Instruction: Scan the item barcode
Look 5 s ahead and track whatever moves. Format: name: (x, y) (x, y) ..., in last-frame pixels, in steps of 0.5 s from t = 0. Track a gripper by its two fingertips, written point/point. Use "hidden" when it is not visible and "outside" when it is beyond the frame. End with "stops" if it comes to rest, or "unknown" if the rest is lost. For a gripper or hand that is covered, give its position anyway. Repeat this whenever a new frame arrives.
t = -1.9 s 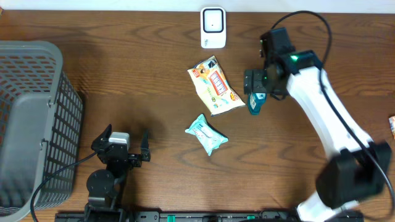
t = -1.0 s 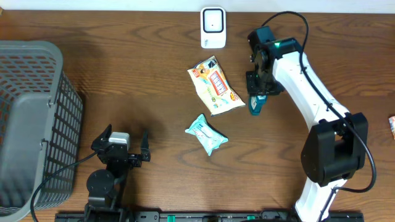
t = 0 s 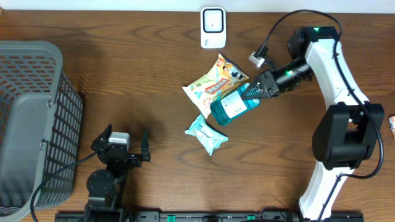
teal mouthwash bottle: (238, 102) (230, 95) (231, 108) (237, 107) (251, 87) (246, 67) (230, 32) (223, 10) (218, 16) (215, 19) (220, 11)
robot's right gripper: (242, 97)/(245, 96) (239, 90)/(240, 88) (242, 115)/(242, 104) (244, 112)/(244, 101) (253, 86)/(262, 81) (239, 64)/(248, 60) (222, 13)/(229, 9) (212, 16)/(215, 11) (208, 21)/(210, 16) (208, 24)/(211, 19) (206, 20)/(209, 16)

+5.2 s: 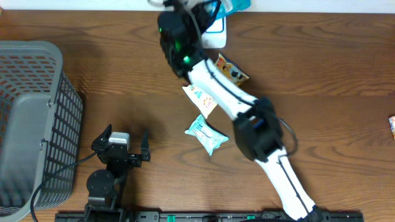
teal mouthwash bottle: (226, 6) (305, 15) (362, 59) (383, 86) (385, 88) (373, 82) (362, 78) stops
robot's right gripper: (217, 3)/outside (299, 1)/outside (368, 47)/(379, 48) (394, 76)/outside outside outside (333, 22)/(362, 38) (224, 52)/(253, 58) (198, 61)/(224, 69) (195, 78)/(222, 90) (209, 89)/(222, 96)

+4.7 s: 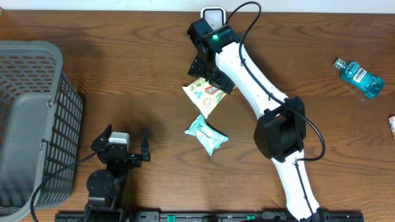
yellow printed bag: (215, 85) (215, 87) (215, 87) (215, 87) (215, 85) (209, 93) (203, 92) (201, 87) (209, 80) (230, 60) (258, 47)
robot's right gripper: (200, 77)/(225, 90) (213, 90)/(217, 92) (208, 84)/(232, 95) (208, 77)/(229, 88) (221, 88)/(221, 88) (214, 101)/(214, 101) (207, 97)/(207, 97) (202, 92)/(202, 92) (206, 90)/(206, 90) (228, 75)/(228, 75) (255, 48)/(255, 48)

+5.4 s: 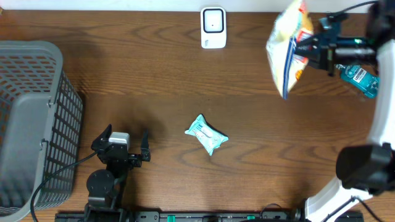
yellow printed bag: (289, 47) (278, 65) (270, 74) (265, 90) (251, 100) (228, 102) (225, 103) (251, 102) (277, 101) (282, 88) (256, 58)
robot's right gripper: (289, 52)/(289, 52) (279, 72)/(279, 72) (268, 82)/(268, 82) (277, 87)/(277, 87) (237, 114)/(237, 114) (216, 113)/(216, 113) (222, 109)/(222, 109) (231, 106)/(231, 106) (268, 102)/(268, 102) (310, 104)/(310, 104) (272, 60)/(272, 60)

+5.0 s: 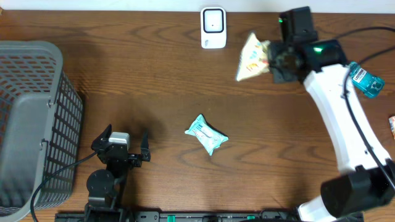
yellow printed bag: (256, 58) (241, 38) (226, 18) (228, 14) (241, 22) (261, 34) (306, 64) (351, 94) stops
robot's right gripper: (272, 60)/(272, 60) (251, 35)/(251, 35) (240, 8)/(240, 8) (229, 17)/(229, 17) (235, 20)/(235, 20) (298, 38)/(298, 38) (361, 58)/(373, 85) (354, 85)/(362, 110) (283, 56)/(297, 80) (199, 112)/(224, 101) (195, 123)/(219, 104)

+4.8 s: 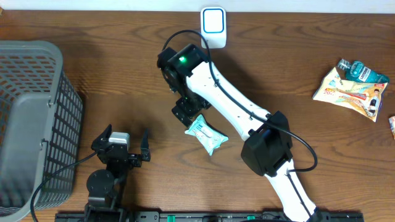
robot's right gripper: (192, 124)/(215, 104) (202, 130)/(228, 111) (207, 139)/(232, 123) (196, 136)/(219, 118) (194, 142)/(209, 125) (196, 144)/(205, 133) (204, 138)/(204, 138) (198, 139)/(198, 139) (198, 135)/(198, 135) (203, 137)/(205, 136) (206, 132)/(217, 132)

